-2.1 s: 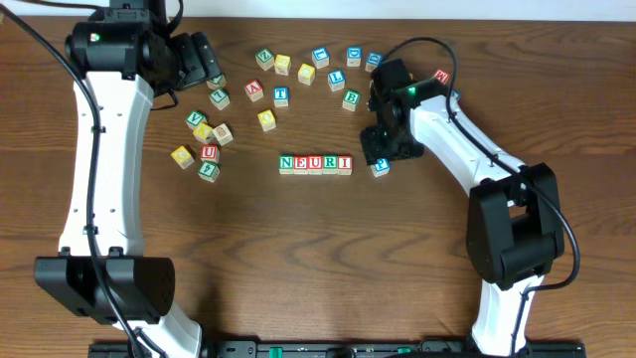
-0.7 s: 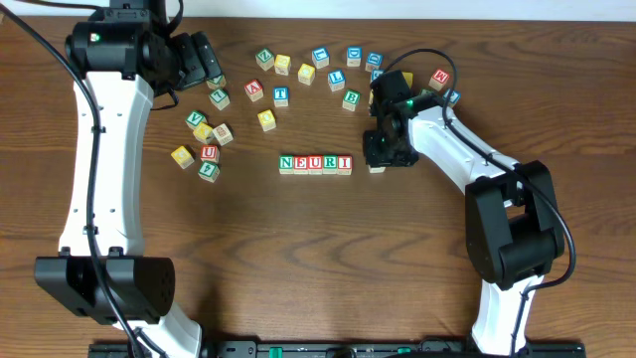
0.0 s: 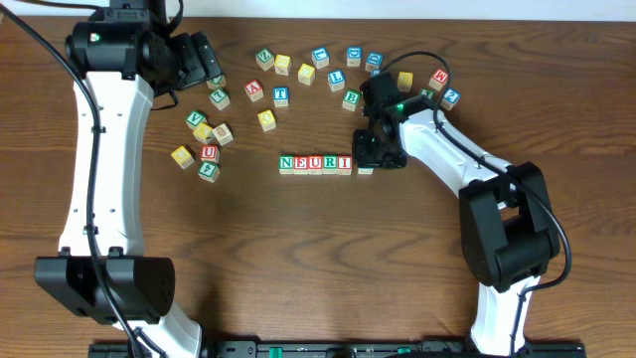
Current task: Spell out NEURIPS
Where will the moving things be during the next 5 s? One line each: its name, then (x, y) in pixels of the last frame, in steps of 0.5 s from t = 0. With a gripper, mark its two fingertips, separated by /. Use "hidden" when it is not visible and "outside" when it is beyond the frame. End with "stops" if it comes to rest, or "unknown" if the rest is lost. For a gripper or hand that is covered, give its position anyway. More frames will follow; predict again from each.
robot's right gripper: (358, 161)/(371, 162) (355, 161)/(368, 162) (355, 161)/(369, 162) (359, 162)/(372, 162) (372, 154)/(388, 155) (378, 157)/(394, 157) (373, 164)/(388, 164) (370, 165)/(386, 165) (367, 162)/(382, 162) (365, 136)/(387, 136) (338, 102)/(365, 100)

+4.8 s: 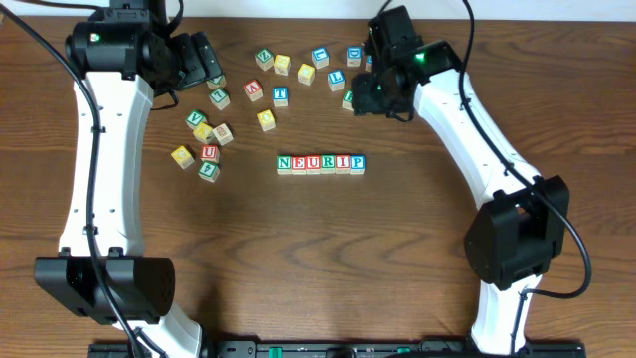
robot's right gripper: (352, 103)/(378, 101) (331, 103)/(359, 100) (334, 100)/(362, 98) (345, 91)/(373, 90) (360, 64)/(387, 66) (362, 82)/(387, 84) (367, 86)/(390, 89) (368, 92)/(388, 95) (372, 94)/(384, 95) (379, 109)/(390, 110) (389, 144)/(401, 144)

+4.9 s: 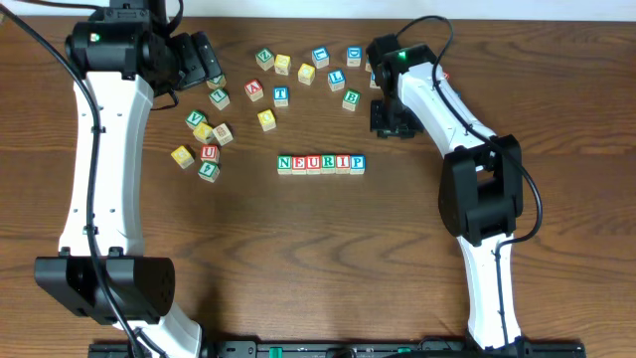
yellow S block: hidden hidden (391, 125) (391, 126) (393, 129) (398, 141) (388, 143) (378, 145) stops
robot's right gripper: (388, 138)/(400, 138) (378, 156)/(392, 155) (377, 123)/(395, 122) (387, 100)/(406, 101) (390, 118)/(406, 118) (394, 143)/(408, 143) (387, 144)/(398, 145) (369, 150)/(381, 151) (368, 146)/(383, 148) (365, 140)/(384, 131) (374, 141)/(391, 123)

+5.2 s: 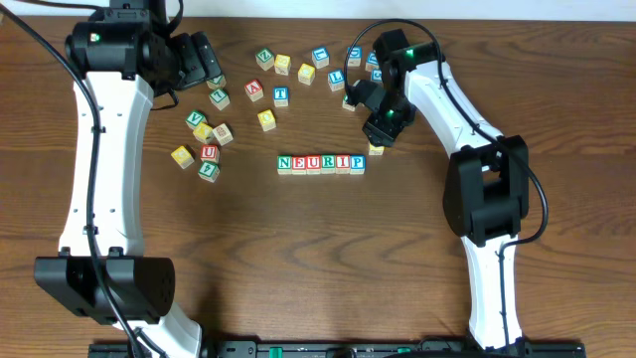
robot's right gripper: (375, 144)/(389, 125) (375, 143)/(386, 124) (374, 146)/(387, 123) (377, 153)/(394, 123) (382, 156)/(401, 123) (376, 162)/(391, 133) (375, 160)/(388, 137) (371, 152)/(389, 137) (373, 155)/(393, 150) (381, 150)/(395, 146) (380, 157)/(395, 154)

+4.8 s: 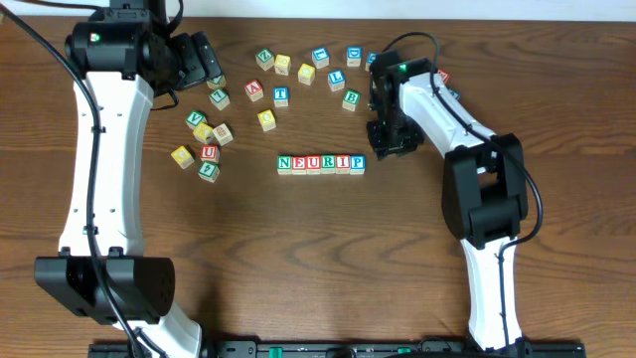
yellow S block: hidden hidden (388, 149) (385, 152) (382, 156) (381, 158) (381, 158) (381, 160) stops
robot's right gripper: (381, 158)/(395, 155) (389, 146)/(401, 143) (386, 153)/(395, 151) (376, 165)/(387, 163) (373, 162)/(391, 160) (380, 135)/(405, 131) (381, 131)/(395, 128) (384, 146)/(394, 145) (385, 151)/(394, 150) (376, 153)/(384, 152) (396, 133)/(407, 132)

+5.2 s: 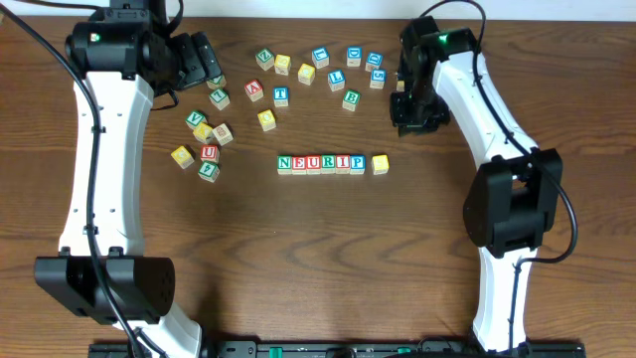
yellow S block: (380, 164) (380, 164) (378, 165) (374, 165) (370, 166) stops
robot's right gripper: (402, 133)/(412, 133) (399, 156)/(407, 156) (389, 171)/(397, 171) (378, 170)/(387, 170) (377, 170)/(387, 170) (394, 124)/(421, 123) (391, 119)/(442, 117) (391, 120)/(443, 118) (394, 120)/(446, 117) (410, 94)/(467, 91) (497, 106)/(564, 114)

